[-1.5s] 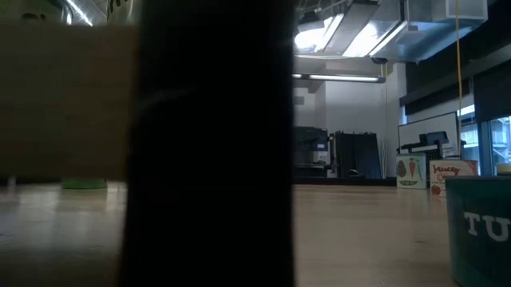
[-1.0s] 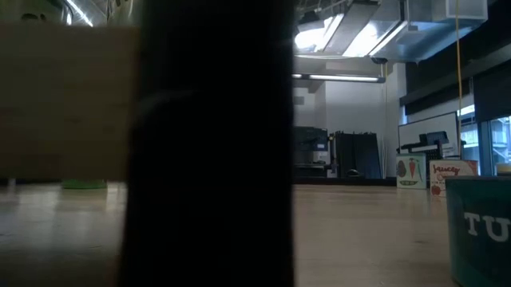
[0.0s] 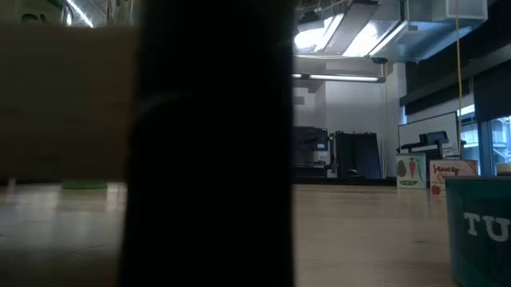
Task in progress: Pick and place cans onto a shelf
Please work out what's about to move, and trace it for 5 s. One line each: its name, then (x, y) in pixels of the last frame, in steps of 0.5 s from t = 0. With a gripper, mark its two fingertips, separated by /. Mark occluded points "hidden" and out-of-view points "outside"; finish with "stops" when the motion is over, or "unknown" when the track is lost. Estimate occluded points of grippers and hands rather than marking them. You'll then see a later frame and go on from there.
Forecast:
black robot gripper: outside outside (252, 112)/(279, 113) (252, 136)/(281, 137) (252, 153)/(282, 155) (255, 159)/(284, 161) (253, 157)/(282, 158) (253, 156)/(282, 158) (255, 158)/(284, 159) stops

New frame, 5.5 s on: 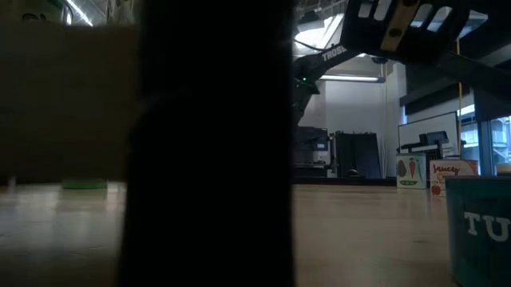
black robot gripper: (255, 163)/(283, 164) (255, 161)/(283, 163) (257, 159)/(285, 161) (257, 159)/(285, 161) (257, 161)/(284, 162) (257, 162)/(284, 164) (258, 162)/(284, 163) (260, 137)/(288, 139) (263, 101)/(292, 102) outside outside

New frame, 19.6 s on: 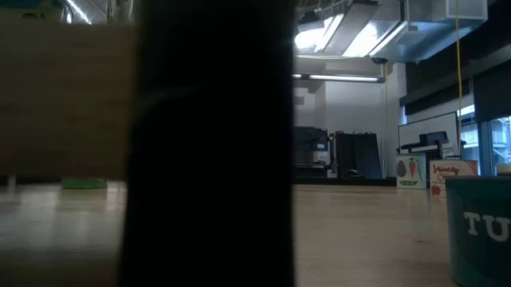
pink can: hidden hidden (108, 5) (102, 5) (95, 5) (89, 5) (88, 5) (87, 5) (81, 5) (68, 5) (86, 5)

